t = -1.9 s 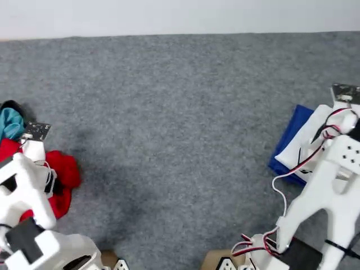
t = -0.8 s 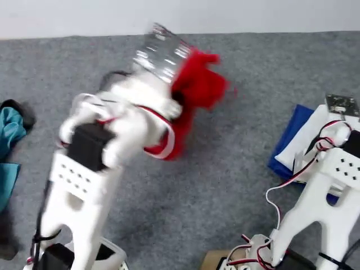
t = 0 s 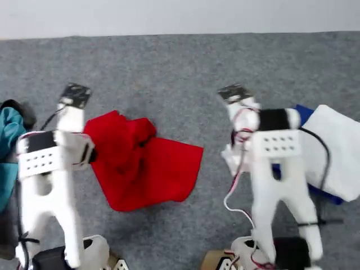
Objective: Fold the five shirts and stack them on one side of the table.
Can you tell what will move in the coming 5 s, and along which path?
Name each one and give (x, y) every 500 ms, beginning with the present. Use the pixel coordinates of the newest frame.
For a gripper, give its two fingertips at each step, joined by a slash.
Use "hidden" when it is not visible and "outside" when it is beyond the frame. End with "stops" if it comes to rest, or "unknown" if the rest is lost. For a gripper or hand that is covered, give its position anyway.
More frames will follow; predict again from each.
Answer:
red shirt: (139, 164) (139, 164) (139, 164) (139, 164) (138, 164) (139, 159) (165, 131) (188, 129) (194, 138) stops
left gripper: (94, 156)/(76, 151) (53, 169)/(37, 169) (53, 169)/(37, 169) (53, 169)/(37, 169) (52, 169)/(37, 169) (44, 161)/(28, 162) (50, 134)/(32, 134) (100, 116)/(82, 113) (153, 110)/(137, 105) (172, 107)/(158, 101) (175, 113)/(167, 109)
right gripper: (236, 163)/(249, 159) (193, 148)/(208, 142) (186, 154)/(201, 147) (184, 154)/(195, 148) (186, 153)/(192, 150) (188, 134)/(195, 130) (220, 87)/(227, 82) (251, 87)/(259, 80) (256, 109)/(264, 102) (256, 114)/(264, 107) (256, 114)/(264, 107)

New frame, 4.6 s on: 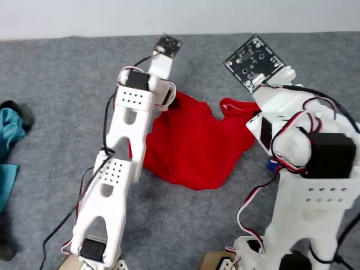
red shirt: (194, 140) (194, 140) (183, 110) (180, 79) (179, 105) (181, 154) (173, 174) (168, 182) (170, 183) (172, 173) (172, 173)
left gripper: (174, 106)/(161, 100) (175, 115)/(168, 111) (148, 44)/(141, 42) (89, 7)/(74, 5) (86, 73)/(69, 69) (84, 131)/(58, 126) (116, 155)/(95, 149) (144, 157)/(128, 149) (156, 167)/(144, 159) (146, 149)/(137, 143) (139, 153)/(127, 146)
right gripper: (256, 114)/(264, 107) (256, 114)/(264, 107) (258, 106)/(265, 99) (313, 35)/(326, 30) (291, 53)/(302, 48) (257, 103)/(267, 96) (248, 143)/(257, 137) (245, 181)/(253, 175) (256, 188)/(264, 182) (264, 182)/(273, 176) (265, 178)/(274, 172)

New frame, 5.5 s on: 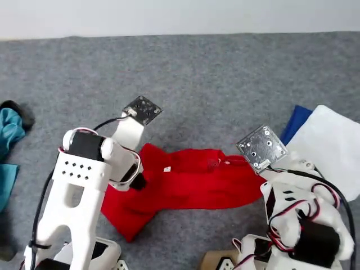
red shirt: (173, 184) (173, 185) (173, 183) (172, 178) (172, 173) (172, 176) (172, 181) stops
left gripper: (142, 186)/(124, 175) (141, 172)/(122, 163) (135, 175)/(117, 166) (126, 166)/(113, 160) (117, 158)/(108, 154) (118, 160)/(101, 155) (121, 165)/(94, 158) (127, 166)/(102, 159) (133, 166)/(113, 159) (139, 167)/(125, 160) (138, 168)/(126, 163)

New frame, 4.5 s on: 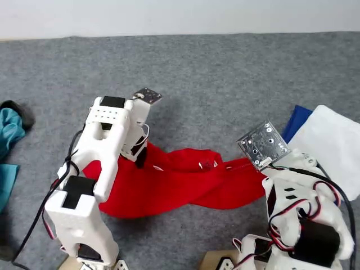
red shirt: (170, 182) (170, 182) (170, 182) (174, 171) (179, 158) (174, 134) (181, 127) (187, 144) (182, 176) (177, 162) (172, 145)
left gripper: (139, 167)/(125, 160) (138, 168)/(126, 163) (136, 170)/(128, 165) (125, 150)/(117, 147) (112, 125)/(102, 122) (78, 84)/(67, 81) (43, 72)/(31, 69) (27, 96)/(17, 92) (4, 137)/(2, 131) (33, 103)/(20, 101) (74, 80)/(65, 81)
right gripper: (268, 173)/(276, 168) (268, 173)/(276, 168) (268, 173)/(276, 168) (270, 163)/(279, 158) (272, 149)/(282, 145) (295, 108)/(308, 103) (338, 54)/(346, 51) (359, 80)/(359, 78) (358, 170)/(359, 170) (336, 73)/(341, 70) (268, 53)/(277, 47)

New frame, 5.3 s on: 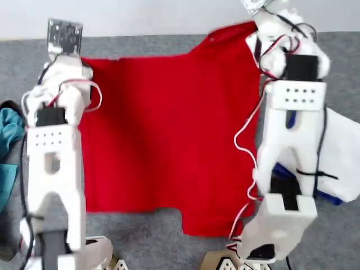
red shirt: (171, 133) (169, 104) (174, 122) (176, 140) (175, 146) stops
left gripper: (86, 62)/(78, 61) (89, 34)/(81, 33) (100, 74)/(92, 71) (100, 108)/(93, 105) (96, 126)/(90, 121) (97, 136)/(88, 130) (98, 126)/(84, 118) (108, 118)/(95, 113) (109, 118)/(98, 114) (108, 120)/(97, 116) (107, 117)/(94, 114)
right gripper: (255, 29)/(263, 25) (236, 8)/(244, 5) (243, 42)/(250, 38) (247, 83)/(254, 78) (245, 131)/(251, 125) (242, 163)/(249, 157) (239, 161)/(250, 154) (233, 136)/(244, 128) (235, 125)/(246, 117) (240, 117)/(251, 111) (240, 106)/(252, 100)

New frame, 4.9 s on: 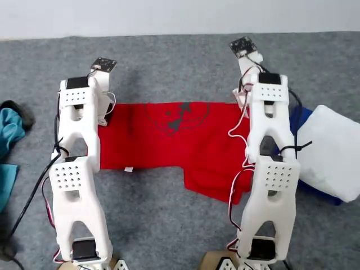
left gripper: (106, 121)/(96, 118) (119, 104)/(106, 101) (134, 89)/(120, 84) (189, 148)/(181, 139) (226, 192)/(223, 178) (227, 190)/(226, 181) (220, 168)/(218, 161) (213, 146)/(209, 140) (210, 138)/(204, 129) (210, 135)/(202, 124) (210, 133)/(202, 122)
right gripper: (243, 111)/(254, 106) (264, 92)/(277, 90) (295, 76)/(308, 78) (326, 146)/(337, 151) (338, 200)/(348, 208) (330, 208)/(340, 218) (329, 209)/(339, 218) (329, 209)/(339, 218) (329, 209)/(339, 218) (327, 209)/(336, 218) (323, 209)/(333, 218)

